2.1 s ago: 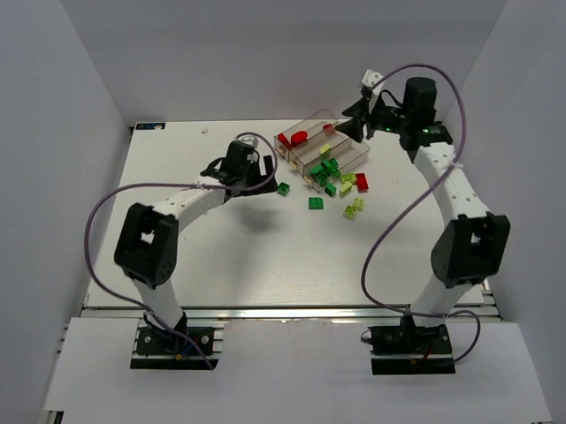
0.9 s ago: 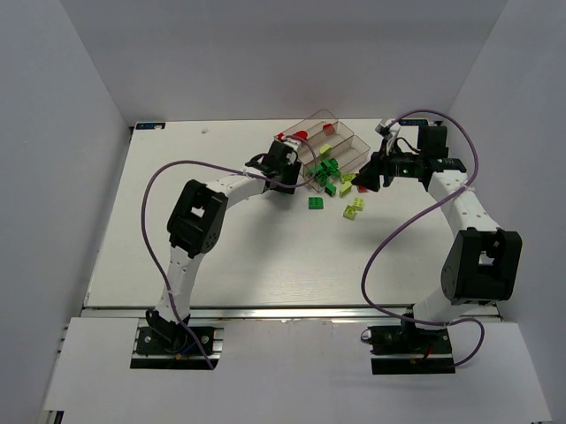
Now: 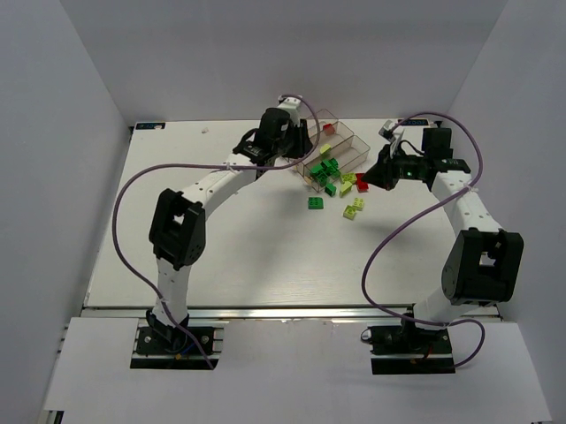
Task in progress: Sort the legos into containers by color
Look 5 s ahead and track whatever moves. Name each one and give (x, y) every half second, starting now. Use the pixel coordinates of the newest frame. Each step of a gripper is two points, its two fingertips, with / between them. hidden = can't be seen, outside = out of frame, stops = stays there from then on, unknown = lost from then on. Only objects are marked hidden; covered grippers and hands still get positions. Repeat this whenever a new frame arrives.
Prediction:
narrow green brick: (330, 189) (330, 189) (330, 189) (330, 189) (330, 189) (330, 189) (330, 189) (330, 189) (336, 180) (334, 162) hidden
robot's left gripper: (303, 145)/(312, 146) (321, 156)/(329, 157) (319, 155)/(338, 158) (282, 165)/(298, 164) (223, 187)/(248, 176) (214, 210)/(235, 196) (215, 211)/(236, 196) (220, 209)/(241, 195) (233, 212)/(253, 198) (246, 219)/(267, 206) (259, 218)/(282, 207)
robot's right gripper: (360, 178)/(360, 178) (360, 184)/(361, 182) (359, 189)/(362, 185) (353, 194)/(363, 184) (331, 193)/(343, 183) (326, 191)/(336, 182) (326, 191)/(333, 185) (327, 194)/(331, 190) (332, 180)/(336, 175) (331, 160)/(335, 156) (331, 159)/(338, 153)

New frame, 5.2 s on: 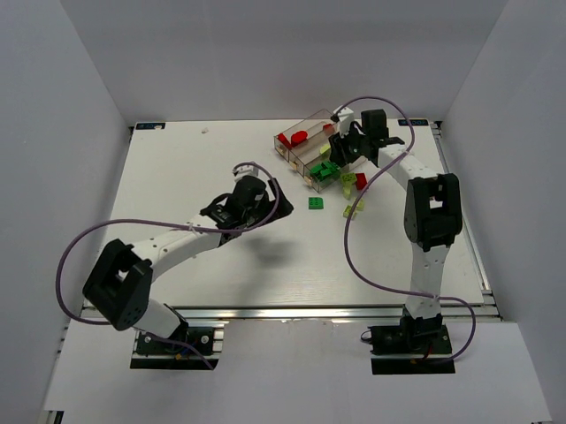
square green brick: (316, 203) (316, 203) hidden hidden hidden hidden (314, 208) hidden (332, 163) (337, 164) (339, 163)
robot's left gripper: (267, 216)/(291, 207) (296, 205)/(322, 205) (300, 198)/(316, 217) (303, 193)/(312, 212) (310, 193)/(318, 213) (314, 200)/(318, 207) (309, 198)/(314, 205) (328, 144)/(336, 150) (325, 152)/(334, 156) (322, 148)/(339, 155) (266, 139)/(290, 140)
robot's right gripper: (331, 159)/(340, 151) (343, 164)/(354, 153) (353, 165)/(363, 153) (355, 168)/(366, 156) (355, 169)/(366, 157) (356, 169)/(367, 158) (360, 173)/(367, 167) (370, 176)/(377, 171) (368, 176)/(378, 169) (367, 178)/(379, 169) (360, 188)/(371, 183)

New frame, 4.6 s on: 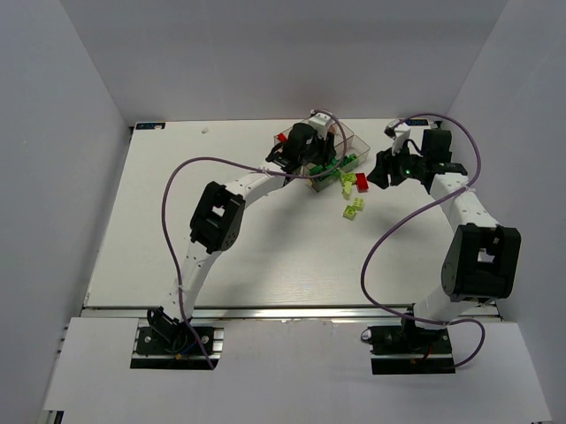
red brick: (362, 182) (362, 182) (362, 182) (362, 182) hidden (366, 174) (362, 149) (337, 124) hidden hidden hidden
robot's left gripper: (324, 147)/(335, 152) (259, 145)/(284, 145) (231, 198)/(255, 191) (225, 211)/(246, 200) (226, 212)/(247, 200) (226, 212)/(247, 200) (225, 212)/(246, 200) (224, 212)/(244, 201) (224, 214)/(245, 203) (223, 221)/(243, 209) (223, 222)/(244, 210)
robot's right gripper: (368, 177)/(379, 170) (357, 192)/(369, 185) (362, 185)/(370, 173) (357, 192)/(371, 184) (358, 190)/(369, 185) (361, 189)/(369, 185) (364, 157)/(371, 151) (339, 124)/(344, 115) (323, 124)/(327, 115) (309, 131)/(310, 122) (311, 125)/(312, 116)

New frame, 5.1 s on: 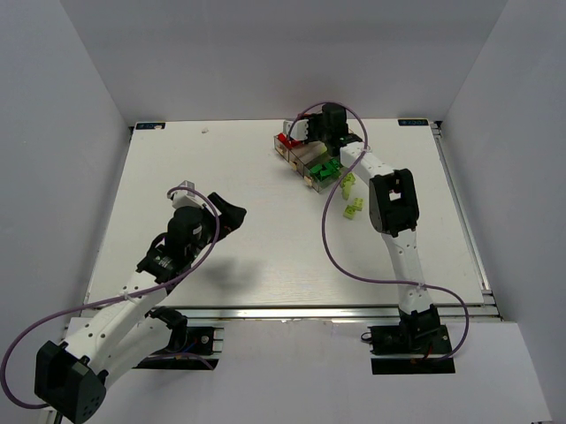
sloped lime brick: (347, 190) (347, 190) (347, 190) (347, 190) (347, 190) (348, 190) (349, 187) (347, 169) (323, 143) (317, 140) (309, 153)
robot's left gripper: (223, 222)/(244, 210) (223, 222)/(243, 210) (244, 213)/(257, 207) (278, 211)/(295, 207) (279, 219)/(297, 214) (272, 221)/(290, 215) (271, 221)/(289, 215) (270, 221)/(288, 215) (265, 219)/(283, 214) stops
robot's right gripper: (311, 125)/(312, 116) (311, 131)/(312, 114) (329, 126)/(333, 118) (355, 193)/(371, 189) (347, 192)/(362, 192) (341, 189)/(355, 188) (348, 190)/(353, 189) (346, 169)/(350, 167) (319, 142)/(323, 141) (314, 142)/(318, 142) (308, 148)/(323, 144)

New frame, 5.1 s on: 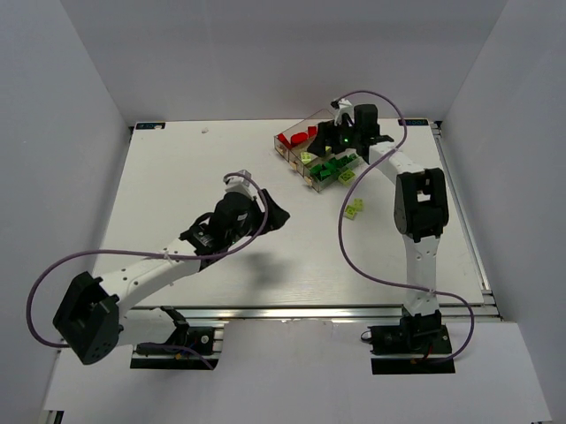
square lime brick: (349, 212) hidden hidden hidden hidden hidden hidden hidden (318, 156) stops
robot's left gripper: (269, 219)/(288, 214) (325, 208)/(346, 210) (342, 210)/(363, 218) (340, 206)/(359, 215) (344, 209)/(353, 213) (341, 176)/(351, 178) (302, 129)/(310, 128) (305, 143)/(313, 141) (302, 144)/(315, 141) (264, 149)/(290, 144) (223, 193)/(248, 184)
robot's right gripper: (309, 149)/(325, 143) (377, 143)/(382, 139) (389, 163)/(400, 156) (390, 162)/(401, 156) (390, 166)/(400, 160) (395, 166)/(395, 166) (394, 169)/(394, 169) (391, 177)/(392, 176) (389, 179)/(392, 177) (352, 201)/(371, 192) (349, 201)/(368, 198)

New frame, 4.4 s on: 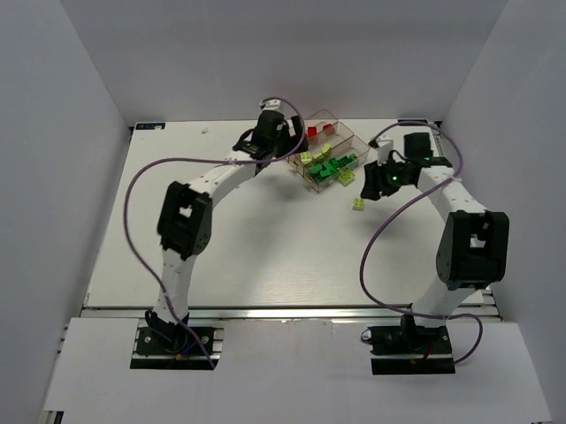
square lime brick: (358, 204) (358, 204) (358, 204) hidden hidden hidden hidden (323, 155) stops
robot's left gripper: (282, 148)/(306, 143) (228, 178)/(253, 170) (218, 201)/(242, 189) (216, 205)/(239, 193) (216, 207)/(239, 195) (215, 208)/(238, 195) (213, 211)/(236, 198) stops
robot's right gripper: (362, 196)/(373, 190) (348, 199)/(370, 194) (351, 204)/(365, 203) (353, 203)/(362, 203) (334, 153)/(342, 150) (313, 148)/(320, 144) (305, 152)/(321, 142) (323, 151)/(335, 140) (343, 172)/(361, 161) (342, 186)/(360, 176) (339, 182)/(357, 171)

